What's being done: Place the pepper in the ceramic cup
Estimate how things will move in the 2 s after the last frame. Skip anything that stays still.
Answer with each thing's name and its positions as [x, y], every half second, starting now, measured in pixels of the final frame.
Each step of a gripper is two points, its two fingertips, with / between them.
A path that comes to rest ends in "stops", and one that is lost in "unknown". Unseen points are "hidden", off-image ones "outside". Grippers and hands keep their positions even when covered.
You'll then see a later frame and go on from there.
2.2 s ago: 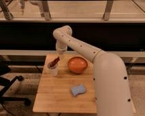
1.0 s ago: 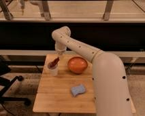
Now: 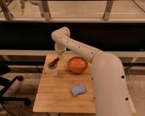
robot's right gripper: [59, 58]/[58, 57] [60, 59]/[58, 56] [60, 59]/[58, 56] [61, 61]/[58, 55] [62, 61]/[57, 54]

